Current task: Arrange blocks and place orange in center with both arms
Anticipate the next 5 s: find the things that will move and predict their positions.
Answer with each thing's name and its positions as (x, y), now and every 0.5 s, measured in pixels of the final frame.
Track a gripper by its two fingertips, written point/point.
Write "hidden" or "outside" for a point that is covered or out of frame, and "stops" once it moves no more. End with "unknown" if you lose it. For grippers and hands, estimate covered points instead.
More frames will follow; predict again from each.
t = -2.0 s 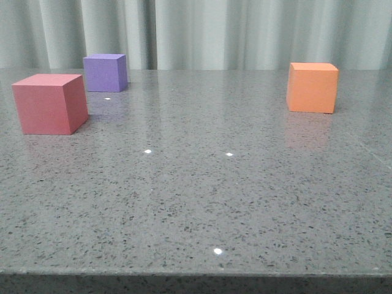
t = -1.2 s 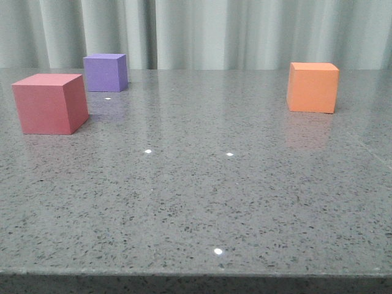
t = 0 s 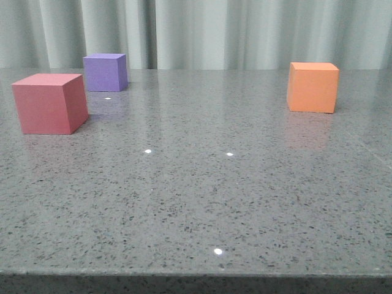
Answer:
orange block: (312, 88) (312, 88) (312, 88) (303, 85) (255, 74) (207, 63) (193, 78) (190, 86) stops
right gripper: outside (353, 15)/(383, 24) (290, 39)/(347, 46) (278, 63)/(331, 67) (231, 61)/(281, 63) (184, 59)/(231, 58) (168, 73)/(217, 75) (171, 57)/(225, 60) (209, 22)/(269, 25) (327, 9)/(391, 10) outside

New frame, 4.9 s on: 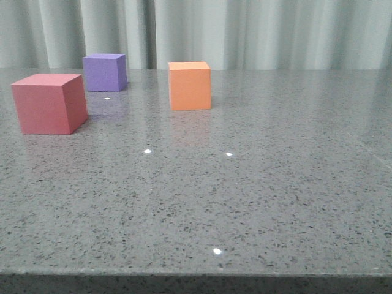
left gripper: outside outside outside outside outside outside outside outside (0, 7)/(6, 14) (84, 23)/(118, 27) (164, 41)/(226, 42)

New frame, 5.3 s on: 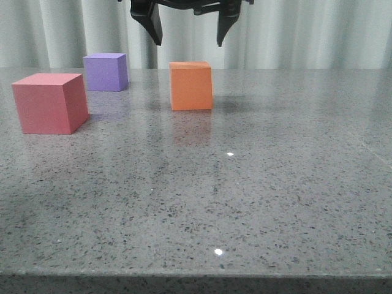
orange block: (190, 86) (190, 86) (189, 86) (170, 56) (118, 17) (67, 37) (83, 66) (86, 82) stops
left gripper: (159, 45)/(220, 47) (162, 65)/(218, 66) (164, 82)/(213, 83) (148, 57)/(193, 62) (93, 15)/(144, 24) (41, 33)/(94, 45) (59, 64)/(107, 72) (62, 80)/(110, 88) (56, 83)/(115, 92) outside outside

